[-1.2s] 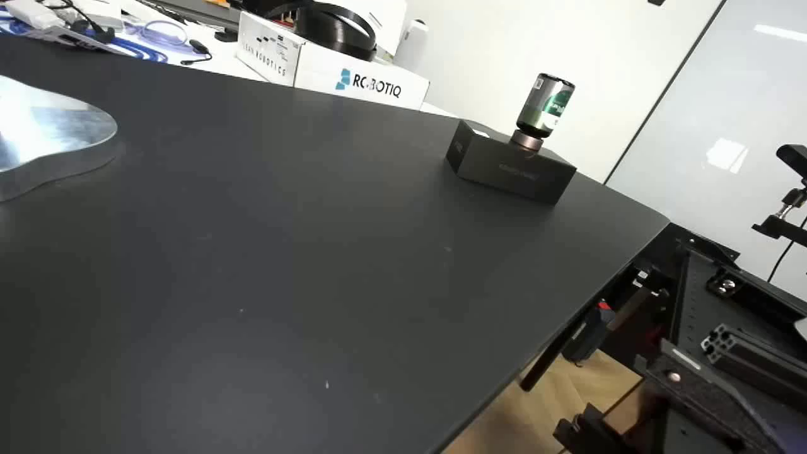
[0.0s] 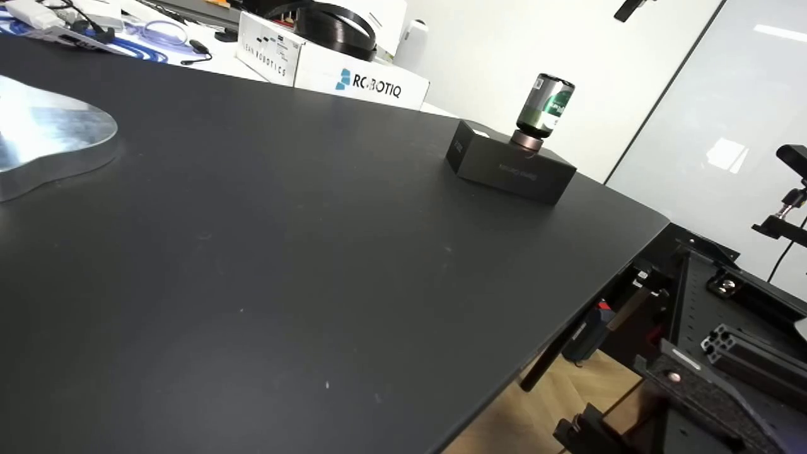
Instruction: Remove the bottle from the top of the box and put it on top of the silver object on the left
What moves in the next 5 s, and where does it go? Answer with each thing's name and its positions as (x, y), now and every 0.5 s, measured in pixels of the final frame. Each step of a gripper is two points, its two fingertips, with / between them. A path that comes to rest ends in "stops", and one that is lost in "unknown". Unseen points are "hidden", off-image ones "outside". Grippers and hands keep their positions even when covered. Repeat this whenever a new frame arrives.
green-labelled bottle: (543, 112) (543, 112) (543, 112) (545, 113) (546, 114) (546, 115) (536, 98) (503, 71) (455, 51) (395, 38) (314, 39)
black two-finger gripper: (577, 0)/(619, 19) (560, 32)/(601, 48) (542, 64)/(582, 78) (533, 85)/(574, 97) (532, 94)/(574, 104) (532, 98)/(571, 107) (522, 83)/(559, 89) (512, 66)/(551, 72) outside outside outside

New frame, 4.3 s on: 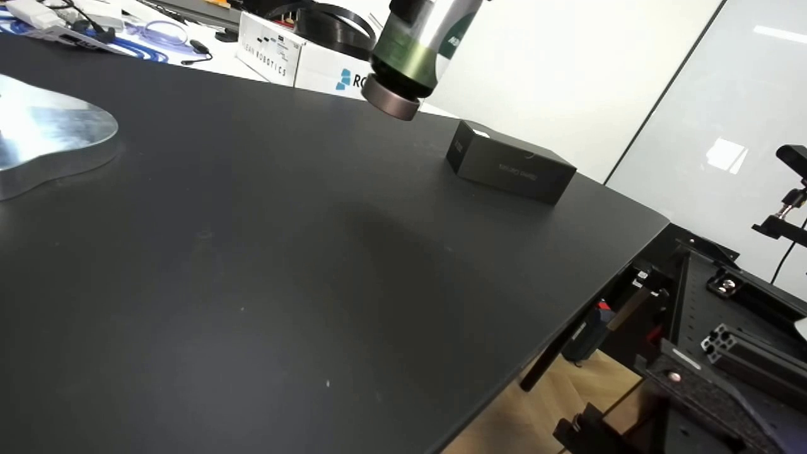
green-labelled bottle: (422, 38) (341, 39) (260, 40) (206, 41) (203, 25) (172, 1) (120, 2) (80, 7) (39, 13) (34, 14) (29, 14)

